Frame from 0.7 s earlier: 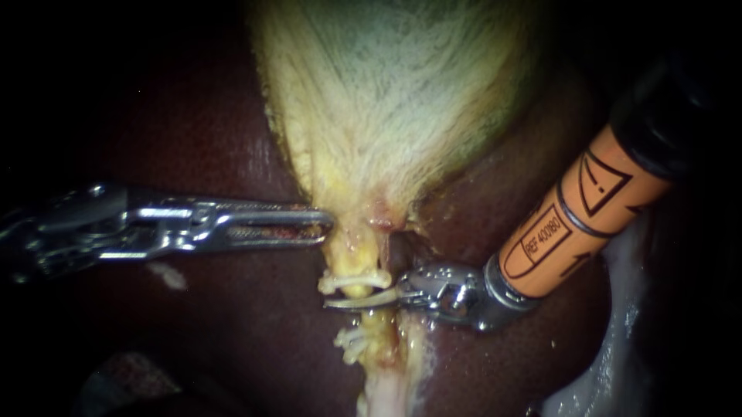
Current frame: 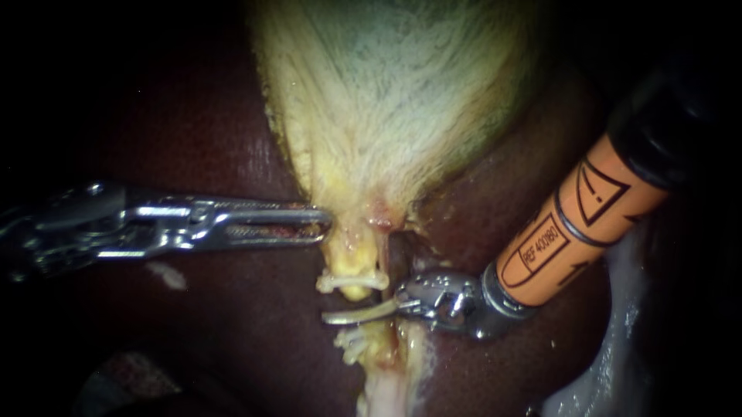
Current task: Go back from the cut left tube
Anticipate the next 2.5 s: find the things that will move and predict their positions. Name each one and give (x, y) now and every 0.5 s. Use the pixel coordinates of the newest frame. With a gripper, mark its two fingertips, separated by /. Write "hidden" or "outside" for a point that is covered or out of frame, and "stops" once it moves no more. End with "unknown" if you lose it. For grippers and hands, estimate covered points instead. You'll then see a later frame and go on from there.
left gripper (forceps): (332, 215)/(326, 236) (330, 214)/(324, 234) (327, 213)/(321, 234) (327, 212)/(321, 233) (337, 218)/(330, 237) (362, 224)/(355, 244)
right gripper (scissors): (321, 315)/(323, 320) (329, 308)/(343, 350) (375, 311)/(400, 365) (476, 220)/(486, 284) stops

